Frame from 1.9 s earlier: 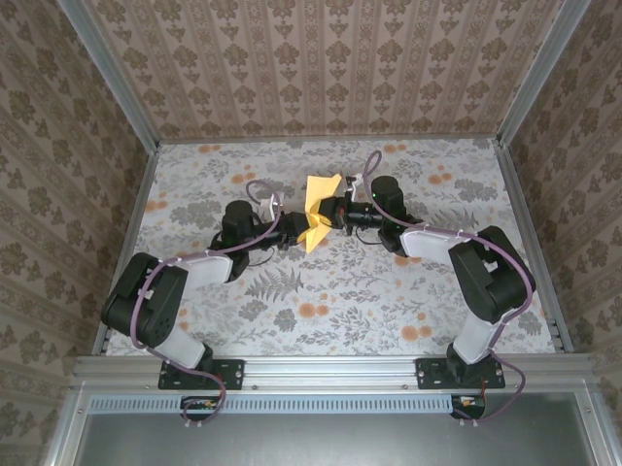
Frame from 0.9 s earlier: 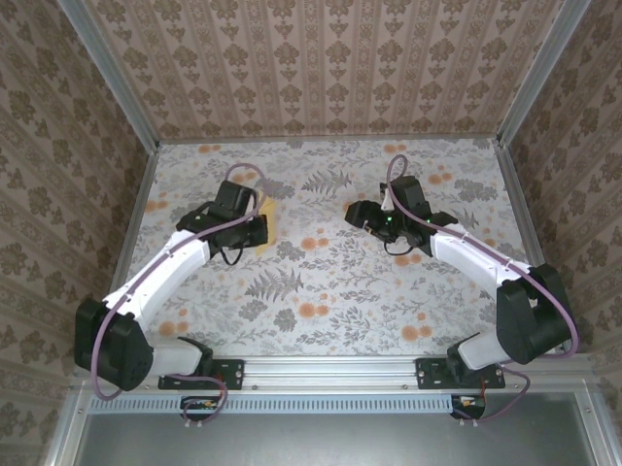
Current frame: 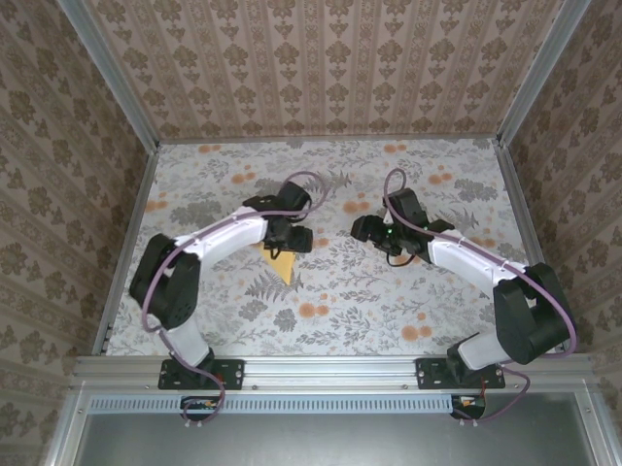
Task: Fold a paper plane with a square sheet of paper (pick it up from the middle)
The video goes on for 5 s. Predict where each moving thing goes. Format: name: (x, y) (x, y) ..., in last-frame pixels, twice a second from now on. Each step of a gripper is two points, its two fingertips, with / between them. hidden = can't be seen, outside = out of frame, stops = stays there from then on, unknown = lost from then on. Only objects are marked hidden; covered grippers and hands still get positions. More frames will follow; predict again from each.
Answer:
yellow paper sheet: (279, 249) (279, 249) (279, 249) (301, 249) (315, 249) (314, 247) stops
robot's left gripper: (280, 244)/(303, 246) (219, 251)/(246, 237) (211, 260)/(236, 242) (218, 255)/(243, 238) (242, 255)/(267, 241) (272, 260)/(293, 248) (294, 261)/(305, 254) (294, 262)/(303, 256) (297, 260)/(306, 254) (303, 253)/(309, 246) (308, 248)/(309, 247)
robot's right gripper: (354, 233)/(372, 242) (283, 264)/(297, 265) (266, 270)/(279, 270) (293, 273)/(305, 272) (310, 262)/(323, 261) (318, 260)/(330, 261) (322, 256)/(332, 259) stops

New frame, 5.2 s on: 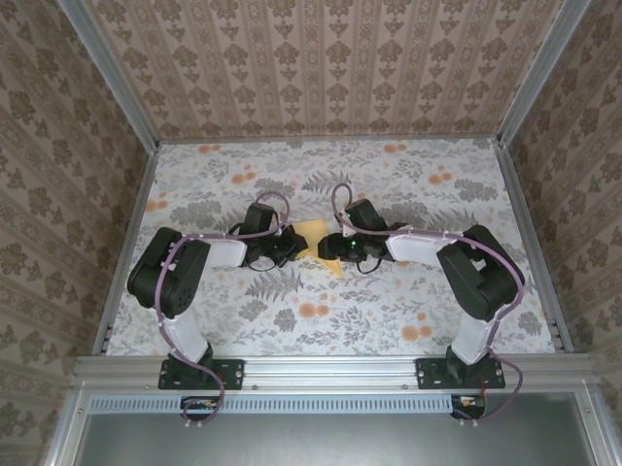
robot's left gripper: (308, 249)/(308, 248) (307, 250)/(308, 250) (307, 252)/(307, 252) (308, 251)/(308, 251) (289, 241)/(294, 234) (273, 248)/(280, 239) (291, 254)/(296, 249) (300, 258)/(303, 255) (303, 253)/(306, 250) stops
robot's right gripper: (319, 253)/(334, 254) (318, 266)/(332, 254) (311, 267)/(322, 253) (314, 263)/(321, 253) (317, 260)/(318, 259) (314, 263)/(314, 262) (311, 264)/(312, 264) (310, 264)/(311, 264) (309, 263)/(313, 263) (310, 264)/(315, 263) (313, 267)/(319, 267)

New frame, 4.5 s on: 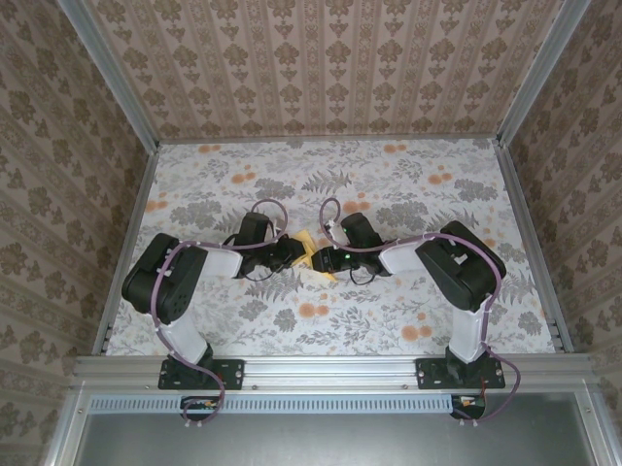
robot's right gripper: (311, 264)/(315, 263) (313, 267)/(319, 267) (316, 269)/(319, 269) (317, 270)/(319, 270) (318, 270)/(320, 270) (319, 270)/(325, 269) (320, 270)/(323, 270) (322, 274)/(324, 274) stops

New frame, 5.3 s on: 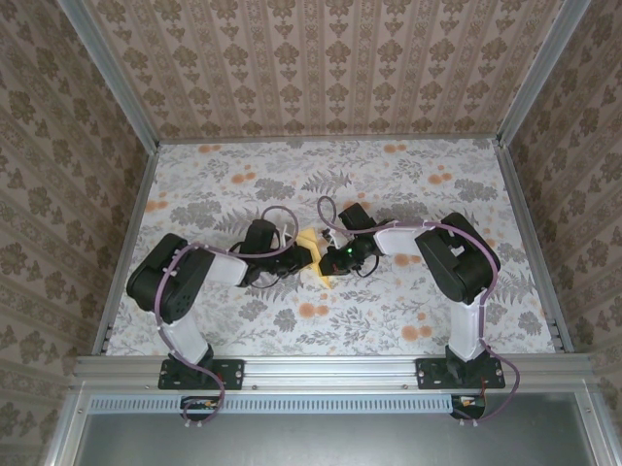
robot's right gripper: (320, 274)/(321, 274) (317, 274)/(322, 274) (321, 275)/(324, 275) (323, 279)/(325, 279) (323, 279)/(326, 279) (325, 282)/(327, 282) (331, 275)/(334, 274) (330, 279)/(332, 279) (328, 277)/(332, 277) (327, 274)/(330, 274) (328, 272)/(329, 272)

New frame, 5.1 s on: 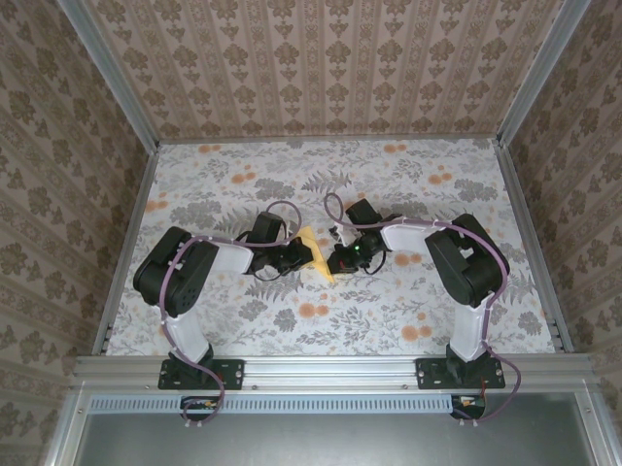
robot's left gripper: (313, 260)/(313, 260) (313, 260)/(313, 260) (313, 260)/(313, 260) (313, 260)/(313, 260) (313, 260)/(313, 260) (313, 260)/(313, 260) (313, 260)/(313, 260) (313, 260)/(313, 260) (305, 251)/(308, 250) (305, 252)/(307, 251) (294, 245)/(296, 245)
robot's right gripper: (328, 273)/(329, 273) (327, 273)/(331, 273) (321, 272)/(321, 272) (318, 275)/(318, 275) (319, 268)/(320, 268) (322, 274)/(323, 274) (336, 289)/(336, 289) (321, 268)/(321, 268) stops

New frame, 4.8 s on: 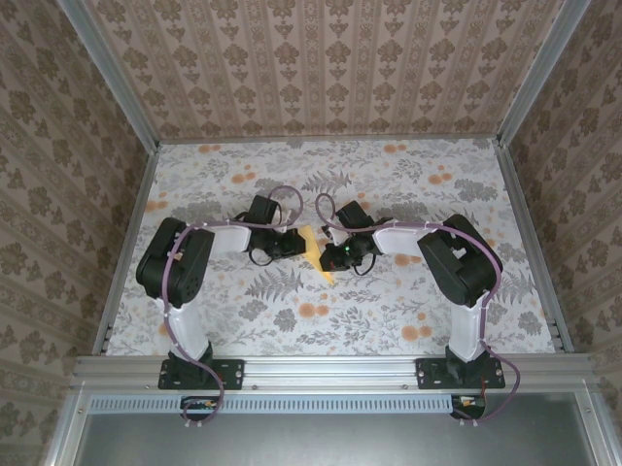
yellow paper sheet: (310, 249) (310, 249) (311, 250) (313, 251) (314, 253) (316, 254) (316, 254) (316, 254) (308, 263) (301, 271) (308, 263)
robot's left gripper: (303, 251)/(304, 250) (285, 237)/(287, 236) (281, 223)/(283, 223) (310, 250)/(310, 250) (279, 234)/(280, 233) (268, 229)/(276, 227) (289, 250)/(312, 248) (302, 255)/(324, 251) (295, 263)/(307, 258) (299, 266)/(304, 263) (306, 256)/(306, 255)
robot's right gripper: (322, 269)/(322, 269) (323, 271)/(323, 271) (325, 272)/(325, 272) (325, 273)/(326, 273) (326, 274)/(326, 274) (327, 271)/(333, 271) (354, 247)/(375, 250) (361, 247)/(384, 251) (361, 252)/(383, 256) stops

